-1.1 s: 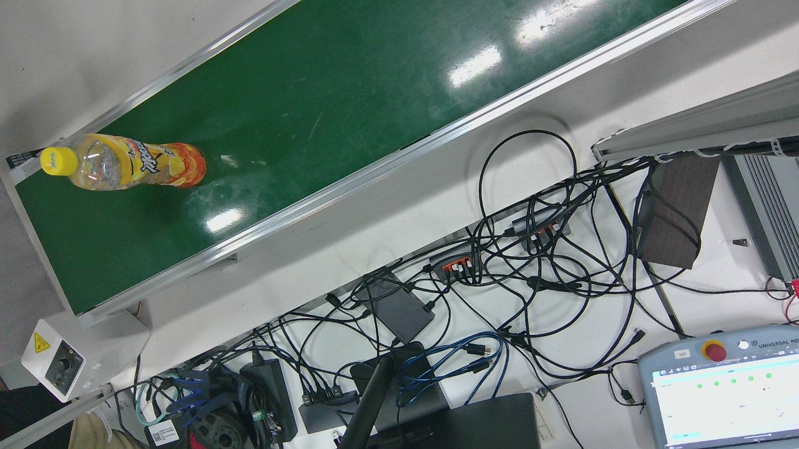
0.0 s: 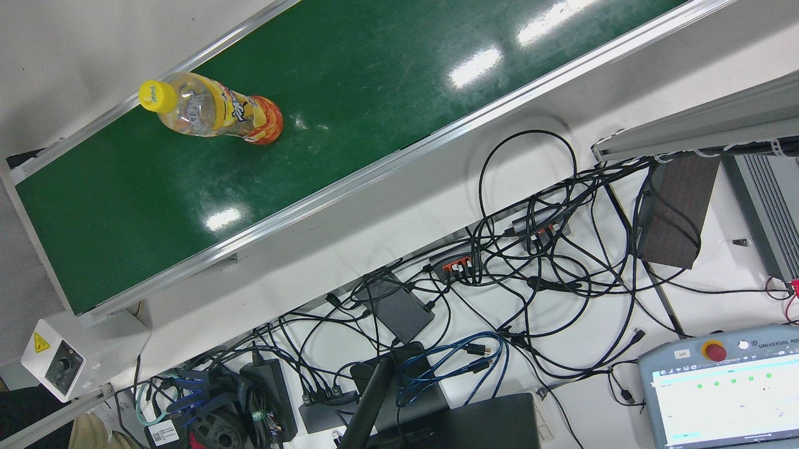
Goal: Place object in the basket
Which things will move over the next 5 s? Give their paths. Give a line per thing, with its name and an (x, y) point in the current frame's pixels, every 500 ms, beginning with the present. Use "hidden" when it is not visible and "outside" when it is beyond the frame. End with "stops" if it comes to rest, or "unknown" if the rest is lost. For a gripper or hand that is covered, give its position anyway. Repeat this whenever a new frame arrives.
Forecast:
iced tea bottle with yellow cap: (212, 110) (262, 81) (307, 54) (352, 27) (399, 14) (447, 7) (495, 0) hidden hidden hidden hidden

